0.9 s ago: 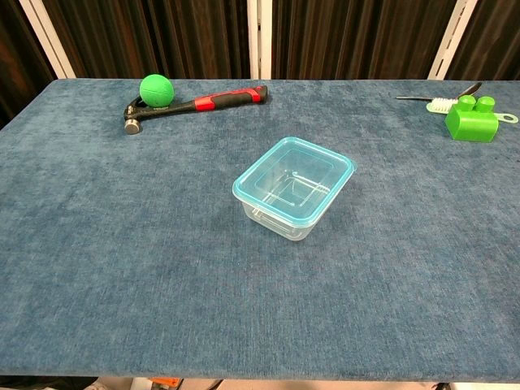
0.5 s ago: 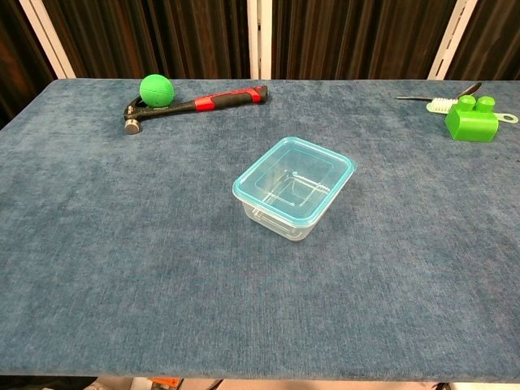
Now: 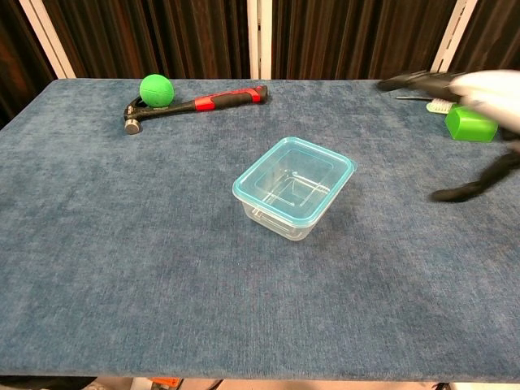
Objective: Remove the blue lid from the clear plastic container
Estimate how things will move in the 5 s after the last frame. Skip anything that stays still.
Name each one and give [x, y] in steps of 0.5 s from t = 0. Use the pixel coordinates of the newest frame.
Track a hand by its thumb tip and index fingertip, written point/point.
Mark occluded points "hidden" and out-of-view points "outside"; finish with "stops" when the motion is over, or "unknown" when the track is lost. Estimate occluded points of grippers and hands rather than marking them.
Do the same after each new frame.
blue plastic lid: [293, 180] [277, 175] [253, 168] [249, 167] [249, 167] [249, 167] [253, 165] [257, 164] [260, 165] stops
clear plastic container: [292, 192] [277, 187] [253, 180] [249, 179] [249, 179] [249, 179] [253, 176] [256, 176] [259, 177] stops
left robot hand: outside outside outside outside [161, 186]/[230, 97] [206, 200]/[262, 123] [218, 201]/[265, 132] [228, 201]/[267, 135] [238, 202]/[273, 138] [242, 204]/[276, 139] [242, 206]/[276, 140]
right robot hand: [431, 197]/[379, 85] [294, 211]/[238, 118] [225, 198]/[172, 104] [374, 129]/[338, 33] outside outside [496, 145]/[470, 41] [436, 169]/[406, 66] [364, 190]/[332, 91] [318, 200]/[281, 108] [303, 207]/[263, 116]

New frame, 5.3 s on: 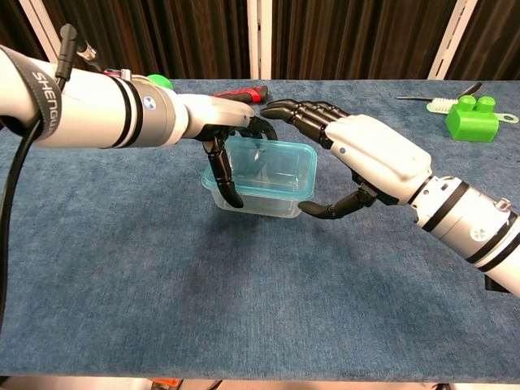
blue plastic lid: [262, 168] [261, 166] [262, 164] [261, 161] [262, 155] [266, 149] [268, 139] [305, 84] [373, 59] [419, 96] [426, 145]
clear plastic container: [261, 180] [260, 179] [261, 179] [261, 179] [263, 179] [267, 176] [283, 175] [314, 181] [321, 182] stops
left robot hand: [241, 206]/[275, 141] [243, 206]/[275, 142] [243, 207]/[274, 142] [244, 207]/[275, 141] [240, 207]/[273, 132] [227, 197]/[267, 122] [173, 178]/[211, 99] [128, 157]/[162, 76] [81, 144]/[109, 59] outside outside
right robot hand: [299, 205]/[261, 112] [299, 196]/[262, 101] [303, 190]/[267, 94] [304, 177]/[269, 99] [307, 160]/[275, 139] [311, 149]/[287, 145] [307, 120]/[287, 123] [339, 53]/[325, 43] [405, 24]/[398, 8] [417, 72]/[427, 1] outside

